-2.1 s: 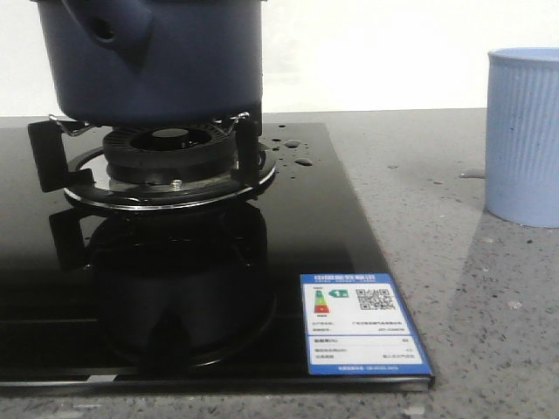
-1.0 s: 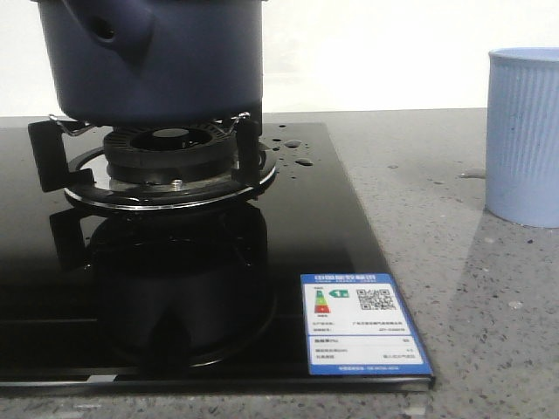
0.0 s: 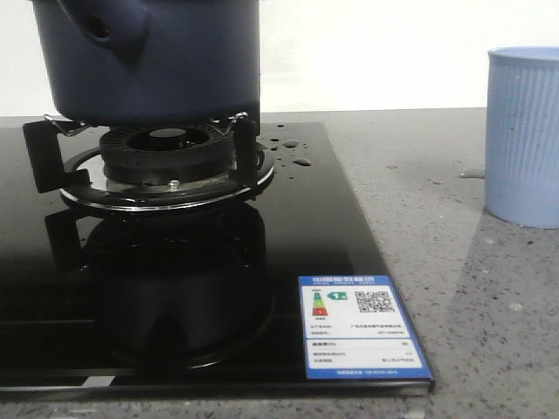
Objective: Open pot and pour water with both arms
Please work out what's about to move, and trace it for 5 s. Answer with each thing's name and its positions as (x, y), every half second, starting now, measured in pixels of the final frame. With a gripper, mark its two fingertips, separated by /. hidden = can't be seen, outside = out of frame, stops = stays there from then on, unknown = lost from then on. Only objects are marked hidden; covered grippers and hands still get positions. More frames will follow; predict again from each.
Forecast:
light blue ribbed cup: (526, 137) (526, 137) (526, 137) (526, 137) (526, 137) (526, 137) (526, 137) (526, 137) (526, 137) (528, 135) (517, 84)
right black gripper: outside outside outside outside outside outside outside outside (499, 94)/(557, 94) (481, 117)/(551, 114) outside

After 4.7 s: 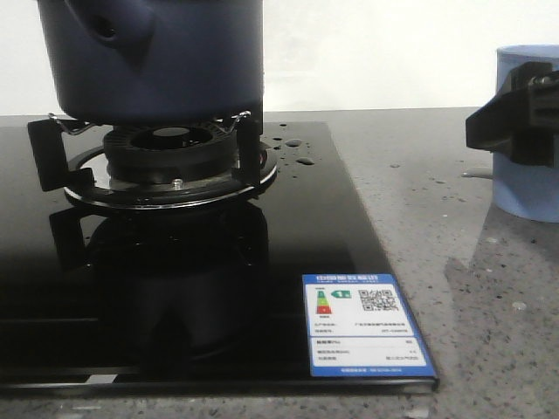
light blue ribbed cup: (530, 134) (509, 51) (496, 1) hidden hidden hidden hidden hidden hidden (524, 26) (523, 79)
right black gripper: (469, 133)/(546, 127) outside outside outside outside outside outside outside outside (469, 4)/(537, 2) (468, 36)/(544, 35)

